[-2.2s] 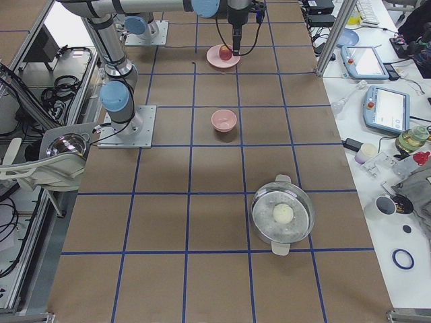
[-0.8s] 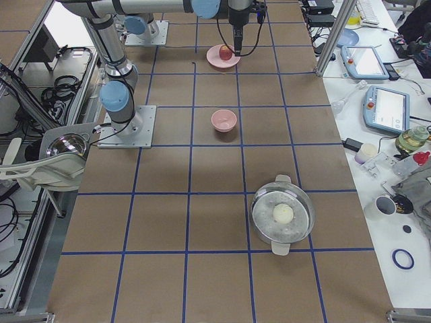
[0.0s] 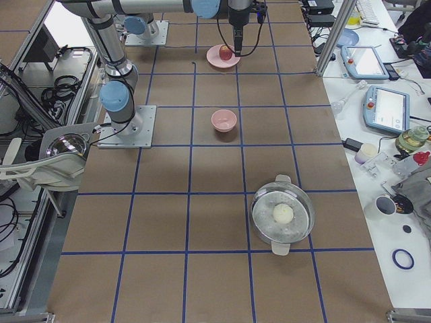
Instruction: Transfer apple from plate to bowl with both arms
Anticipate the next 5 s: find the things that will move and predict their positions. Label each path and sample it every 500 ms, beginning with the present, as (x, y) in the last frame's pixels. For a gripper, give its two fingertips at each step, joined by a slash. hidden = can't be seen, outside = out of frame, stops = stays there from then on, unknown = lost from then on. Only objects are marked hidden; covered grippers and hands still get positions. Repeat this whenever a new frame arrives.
pink bowl: (224, 120) (224, 120) (224, 120) (224, 120) (223, 120) (220, 120) (224, 107) (229, 94) (231, 84) stops
robot's left gripper: outside outside outside/(232, 1) (231, 10)/(231, 19) (229, 33)/(229, 42) (228, 42)/(227, 51) (228, 44)/(227, 54) (227, 47)/(226, 57) (226, 49)/(226, 58) (227, 47)/(227, 55) (229, 43)/(230, 50)
robot's right gripper: (238, 43)/(238, 56) (238, 44)/(238, 57) (239, 65)/(239, 79) (231, 105)/(232, 120) (221, 122)/(222, 136) (221, 130)/(221, 132) (229, 121)/(229, 122) (232, 100)/(232, 101) (230, 93)/(230, 94) (233, 87)/(233, 96) (244, 66)/(244, 79)

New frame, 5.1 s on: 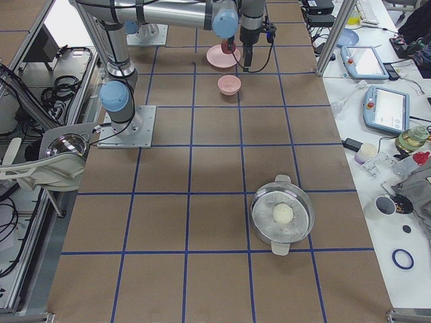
red apple: (228, 46) (230, 58) (231, 69) (229, 77) (228, 85) stops
robot's left gripper: (229, 44)/(229, 50) (227, 52)/(228, 59) (231, 65)/(234, 72) (232, 74)/(235, 80) (231, 75)/(235, 83) (234, 67)/(238, 74) (242, 33)/(243, 42) (241, 4)/(241, 12) outside stops
robot's right gripper: (245, 59)/(245, 71) (244, 44)/(244, 57) stops

